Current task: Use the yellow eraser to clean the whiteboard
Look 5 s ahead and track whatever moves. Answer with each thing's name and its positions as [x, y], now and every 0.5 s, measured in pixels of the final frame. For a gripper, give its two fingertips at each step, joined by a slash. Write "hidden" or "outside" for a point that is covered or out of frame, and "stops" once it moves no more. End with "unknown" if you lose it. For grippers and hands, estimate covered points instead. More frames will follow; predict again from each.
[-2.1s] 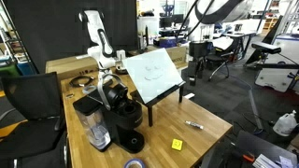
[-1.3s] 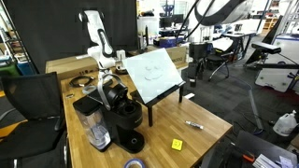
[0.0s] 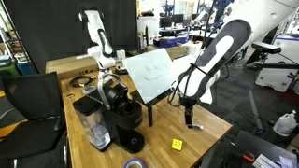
gripper: [191, 115]/[190, 126] [183, 117]/[184, 128] [182, 116]/[182, 128] [182, 122]/[182, 134] [181, 130]/[181, 143] [179, 133]/[178, 146] [179, 137]/[178, 150] [177, 136]/[176, 149] [176, 136]/[175, 149] [176, 137]/[175, 149] [176, 140]/[175, 147]

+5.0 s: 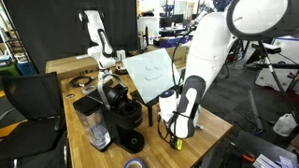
yellow eraser: [177, 144] [178, 141] [184, 135] [188, 123] [184, 114] [179, 104] [176, 86] [171, 75] [163, 78] [161, 75] [163, 70]
gripper: [176, 140]/[175, 147] [175, 136]/[176, 144] [181, 132]/[184, 140] [184, 119]/[189, 127] [179, 106]/[186, 113] [175, 100]/[181, 107] [173, 83]/[178, 90] [168, 72]/[174, 77] [158, 77]/[164, 81] [157, 74]/[163, 77] [159, 69]/[166, 72]

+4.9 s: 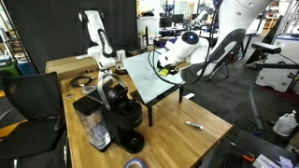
yellow eraser: [164, 72] [162, 63] [159, 67] [153, 68] [152, 69] [149, 70] [147, 71] [145, 73] [145, 74] [145, 76] [145, 80]
gripper: [159, 71]/[166, 75] [157, 61]/[164, 65] [155, 66]/[161, 70] [150, 66]/[155, 70] [148, 67]/[154, 71] [145, 68]/[151, 72] [143, 69]/[149, 73] [141, 70]/[147, 74] [139, 72]/[145, 75] [142, 73]/[148, 77] [143, 76]/[149, 80]

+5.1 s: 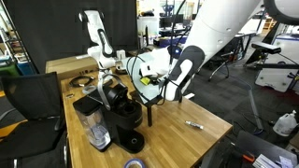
yellow eraser: [145, 81] [140, 83] [138, 80] [140, 78] [143, 80] [147, 82] [155, 82] [160, 77] [163, 72] [162, 73] [159, 76]
gripper: [142, 78]/[148, 83] [136, 81]/[143, 86] [134, 76]/[140, 82] [137, 74]/[143, 79] [140, 75]/[145, 81] [144, 76]/[149, 82] [153, 78]/[157, 84] [160, 72]/[164, 78] [161, 68]/[165, 74] [160, 68]/[164, 74] [156, 73]/[160, 78]

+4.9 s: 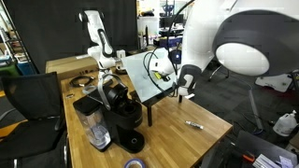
yellow eraser: [158, 75] [160, 78] [159, 79] [157, 79] [156, 79] [155, 78] [154, 79] [151, 81] [150, 83] stops
gripper: [156, 72]/[161, 77] [157, 76]/[162, 81] [157, 77]/[162, 82] [154, 77]/[159, 82] [152, 77]/[158, 82] [151, 76]/[157, 80] [150, 77]/[156, 81] [147, 79]/[153, 83] [145, 81]/[152, 85] stops

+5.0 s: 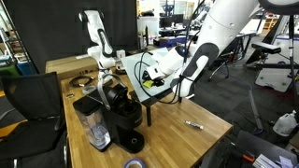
yellow eraser: [148, 84] [147, 80] [147, 76] [148, 77] [149, 78] [149, 82] [148, 84] [147, 84] [147, 78] [148, 70] [150, 69]
gripper: [144, 82]/[150, 85] [141, 82]/[148, 85] [142, 75]/[148, 78] [144, 73]/[151, 77] [144, 76]/[150, 80] [144, 81]/[151, 84] [144, 83]/[151, 86] [143, 84]/[150, 86] [142, 76]/[149, 79] [144, 68]/[150, 72] [146, 67]/[152, 70]

